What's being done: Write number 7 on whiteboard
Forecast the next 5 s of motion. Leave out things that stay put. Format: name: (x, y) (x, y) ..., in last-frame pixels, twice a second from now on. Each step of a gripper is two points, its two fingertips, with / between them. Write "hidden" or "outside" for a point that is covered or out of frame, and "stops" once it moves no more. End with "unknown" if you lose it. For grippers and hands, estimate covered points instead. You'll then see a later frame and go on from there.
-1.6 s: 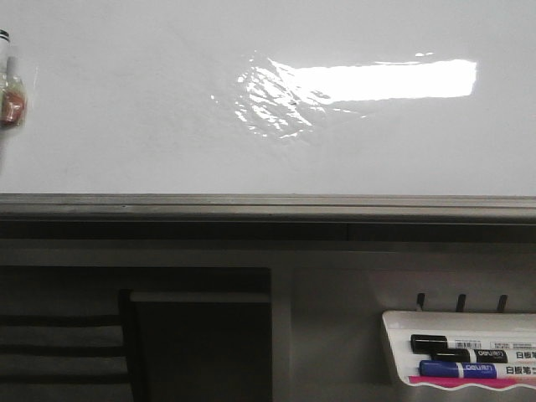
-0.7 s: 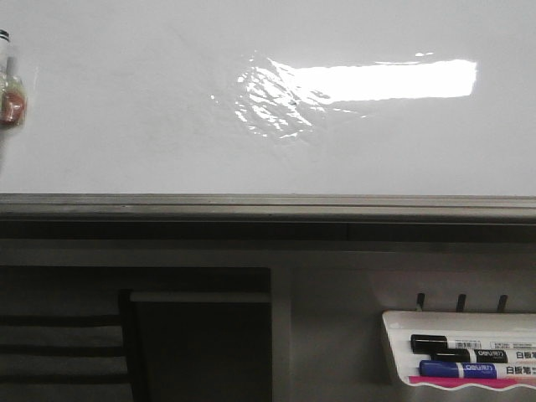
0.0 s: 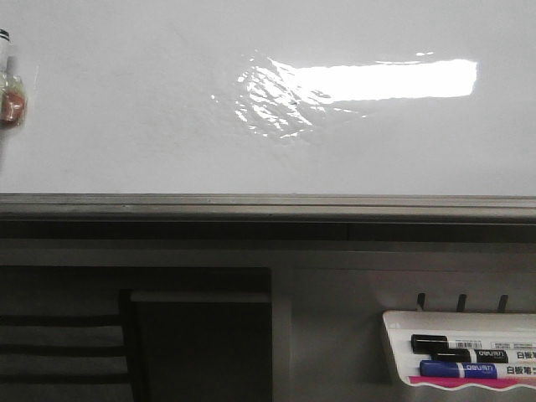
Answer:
black whiteboard marker with taped red magnet: (3, 94) (3, 94) (3, 94) (3, 94) (3, 94) (3, 94) (5, 93) (11, 92) (35, 88) (124, 77) (214, 66)
left gripper: outside outside outside outside outside outside outside outside (44, 123)/(33, 114) (116, 128)/(104, 98) (187, 132)/(175, 82)

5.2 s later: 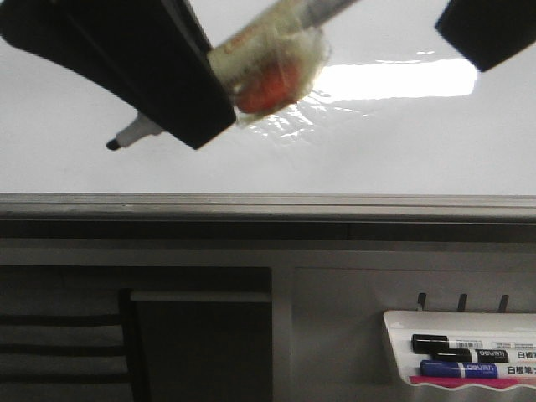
black whiteboard marker with taped red magnet: (250, 62) (257, 71) (258, 72) (258, 72) (289, 64) (446, 31) (498, 24) (390, 27) (342, 45) (372, 56) (396, 67)
left gripper: (216, 134)/(204, 75) (225, 145)/(213, 84) (227, 147)/(214, 85) (226, 152)/(216, 84) (197, 140)/(201, 62) (96, 18)/(105, 0) outside outside outside outside outside
right gripper: (459, 49)/(469, 25) (345, 50)/(354, 29) (317, 49)/(324, 34) (311, 49)/(317, 38) (341, 42)/(347, 31) (451, 8)/(456, 0) (531, 2)/(534, 0) (419, 12)/(435, 15) (355, 29)/(378, 35) (383, 39)/(406, 44) (410, 49)/(430, 52)

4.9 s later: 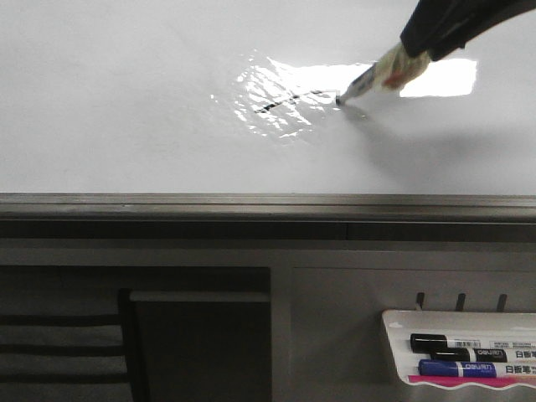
black whiteboard marker with taped red magnet: (395, 64) (397, 77) (400, 88) (409, 91) (409, 92) hidden hidden hidden (0, 92) stops
left gripper: outside outside (182, 165)/(170, 101) (368, 207)/(339, 113) (370, 173)/(352, 126) outside outside outside outside outside outside
right gripper: (406, 46)/(428, 52) (423, 60)/(437, 55) (440, 71)/(445, 57) (451, 75)/(448, 55) (454, 76)/(451, 55) outside outside outside outside outside outside

